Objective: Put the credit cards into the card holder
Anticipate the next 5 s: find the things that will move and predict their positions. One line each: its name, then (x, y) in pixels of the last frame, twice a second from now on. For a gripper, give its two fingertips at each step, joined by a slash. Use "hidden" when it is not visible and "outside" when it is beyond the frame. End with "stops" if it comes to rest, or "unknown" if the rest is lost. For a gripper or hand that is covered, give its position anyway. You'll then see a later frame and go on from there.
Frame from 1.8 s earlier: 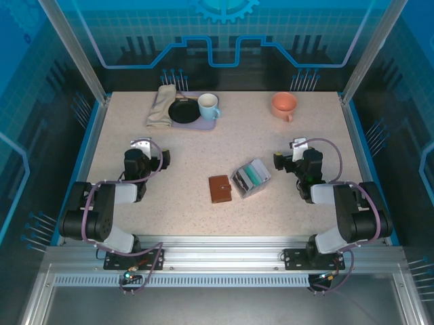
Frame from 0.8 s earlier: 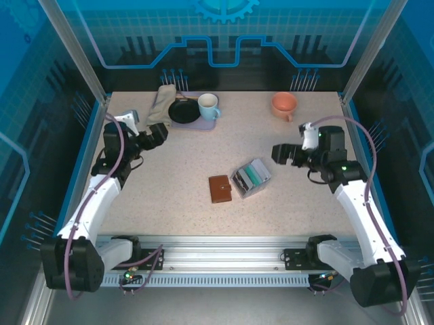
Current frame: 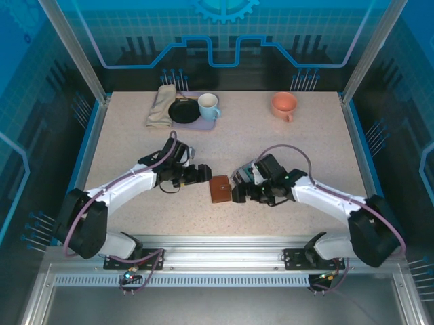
brown leather card holder: (220, 189) (220, 189) (220, 189) (220, 189) (220, 189) (221, 189) (223, 189) (224, 189) (224, 188) (225, 187) (229, 186)
clear box of cards: (251, 178) (250, 161) (248, 154) stops
robot's left gripper: (191, 181)/(209, 177) (191, 184)/(209, 179) (194, 185)/(211, 180) (199, 188)/(212, 182) (202, 191)/(213, 185) (210, 190)/(218, 185) (215, 188)/(220, 185) (216, 187)/(219, 185) (209, 187)/(216, 183) (215, 186)/(219, 183) (220, 183)/(220, 182)
robot's right gripper: (234, 198)/(255, 199) (228, 171)/(248, 173) (230, 165)/(250, 165) (224, 184)/(237, 183) (225, 190)/(234, 189) (227, 195)/(234, 194) (228, 196)/(235, 195) (228, 195)/(235, 195) (229, 194)/(235, 194) (229, 194)/(236, 193) (232, 189)/(240, 189)

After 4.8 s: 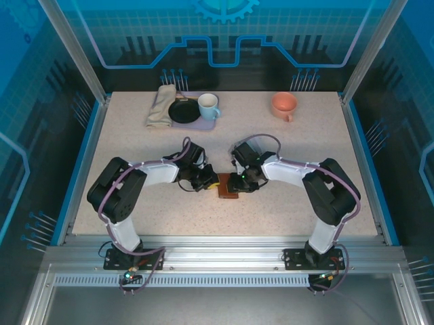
brown leather card holder: (228, 186) (231, 186) (231, 186) (232, 185) (243, 184) (245, 183) (239, 183) (238, 183) (236, 185) stops
robot's right gripper: (231, 191)/(238, 191) (234, 182)/(243, 182) (229, 187)/(238, 186) (231, 187)/(238, 185) (250, 181)/(252, 181) (251, 172)/(264, 173) (240, 194)/(252, 195) (242, 179)/(255, 180) (238, 182)/(248, 183) (240, 189)/(245, 190) (241, 189)/(247, 190)

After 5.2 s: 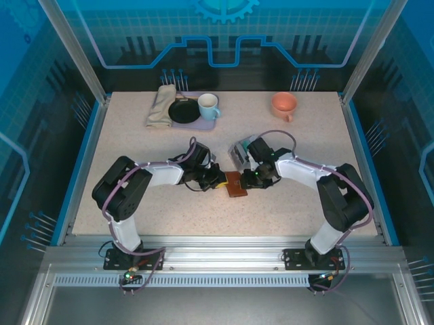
brown leather card holder: (235, 184) (235, 184) (234, 186) (232, 188) (232, 189) (231, 190) (228, 191) (226, 192) (229, 192) stops
robot's left gripper: (226, 183)/(227, 183) (227, 183)/(227, 183) (226, 184)/(226, 184) (224, 187)/(224, 186) (223, 188)/(224, 188) (223, 188)/(223, 188) (216, 188)/(225, 184) (218, 188)/(233, 187) (214, 191)/(231, 190) (213, 189)/(229, 188) (210, 182)/(226, 178)
robot's right gripper: (244, 187)/(252, 187) (233, 186)/(242, 185) (236, 185)/(241, 184) (251, 180)/(256, 179) (235, 181)/(249, 179) (241, 185)/(246, 185) (245, 188)/(245, 188) (240, 185)/(241, 185) (240, 185)/(242, 185) (250, 192)/(256, 193) (255, 173)/(271, 176)

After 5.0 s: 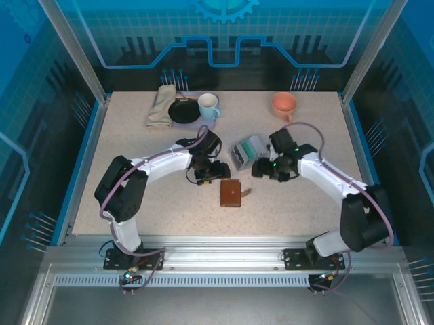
robot's left gripper: (211, 182)/(226, 179) (218, 163)/(231, 154) (229, 161)/(241, 152) stops
robot's right gripper: (255, 174)/(271, 177) (253, 142)/(271, 141) (253, 145)/(269, 142) (253, 149)/(268, 144) (257, 146)/(270, 142) (254, 148)/(266, 144) (255, 147)/(265, 143) (256, 147)/(265, 143) stops

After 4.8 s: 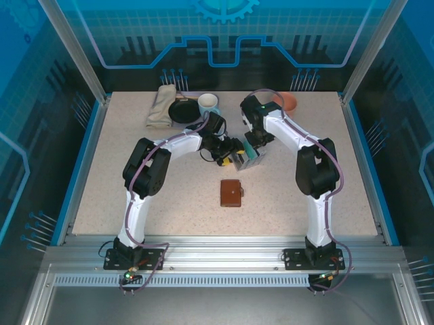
robot's left gripper: (231, 162)/(242, 154) (231, 162)/(242, 154) (231, 162)/(242, 154) (232, 162)/(242, 154) (232, 162)/(242, 154) (232, 162)/(242, 154) (232, 162)/(242, 154) (232, 162)/(242, 154) (232, 162)/(242, 154) (231, 162)/(243, 154) (231, 149)/(241, 138)
robot's right gripper: (258, 146)/(264, 142) (259, 144)/(263, 142) (255, 145)/(264, 140) (255, 146)/(262, 142) (258, 144)/(261, 143) (258, 143)/(260, 142) (257, 143)/(259, 142) (259, 144)/(260, 143) (260, 143)/(261, 142) (259, 138)/(260, 138) (255, 140)/(255, 140)

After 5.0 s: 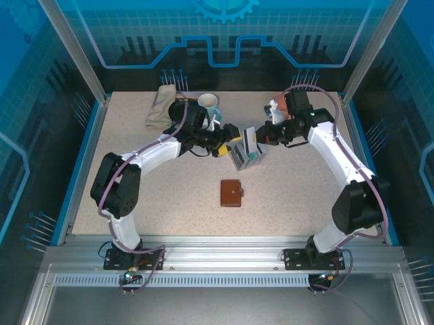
white card with black stripe: (250, 140) (244, 137) (248, 135) (249, 136) (248, 148) (243, 170) (240, 188) (240, 189) (238, 189) (235, 188) (230, 188)
robot's left gripper: (231, 149)/(241, 138) (243, 138)/(246, 133) (245, 134)/(245, 134) (245, 135)/(246, 133) (232, 151)/(239, 144) (208, 177)/(219, 170) (212, 185)/(224, 179) (214, 192)/(226, 187) (215, 195)/(226, 191) (216, 190)/(230, 185) (213, 188)/(227, 182)
robot's right gripper: (255, 140)/(255, 140) (251, 137)/(251, 138) (253, 136)/(255, 138) (252, 136)/(253, 137) (259, 150)/(260, 151) (241, 185)/(242, 185) (246, 188)/(246, 188) (246, 189)/(247, 189) (244, 188)/(245, 189) (239, 186)/(239, 186) (232, 185)/(232, 185)

